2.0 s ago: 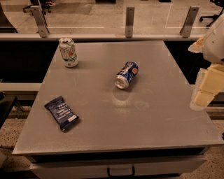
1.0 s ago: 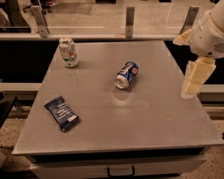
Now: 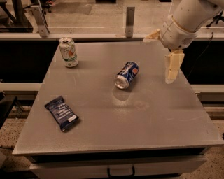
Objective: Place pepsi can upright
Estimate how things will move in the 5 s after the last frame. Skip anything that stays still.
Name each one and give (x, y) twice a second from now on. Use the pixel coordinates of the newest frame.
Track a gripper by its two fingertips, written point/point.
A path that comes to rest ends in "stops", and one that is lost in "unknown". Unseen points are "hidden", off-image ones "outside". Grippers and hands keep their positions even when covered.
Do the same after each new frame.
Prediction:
blue pepsi can: (127, 75) (127, 75) (127, 75) (127, 75) (127, 75) (127, 75) (128, 74) (130, 68) (131, 60) (130, 59) (129, 58)
robot gripper: (144, 40)/(169, 82) (133, 45)/(162, 82) (122, 50)/(156, 81) (115, 56)/(150, 81) (116, 62)/(145, 81) (118, 69)/(140, 80) (120, 71)/(137, 78) (121, 64)/(139, 72) (122, 55)/(140, 64) (121, 53)/(139, 63) (120, 53)/(137, 64)

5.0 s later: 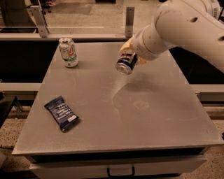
blue pepsi can: (129, 58) (127, 56) (124, 53) (122, 49) (121, 46) (120, 46) (120, 49) (119, 52) (117, 53) (116, 56) (115, 58)
robot gripper: (120, 53)/(137, 64) (118, 51)/(134, 61) (116, 48)/(131, 55) (115, 43)/(129, 50) (113, 41)/(127, 47) (112, 42)/(126, 47) (111, 46)/(125, 47) (110, 52)/(126, 48) (109, 55)/(125, 49) (107, 57)/(124, 52) (107, 59)/(124, 54)

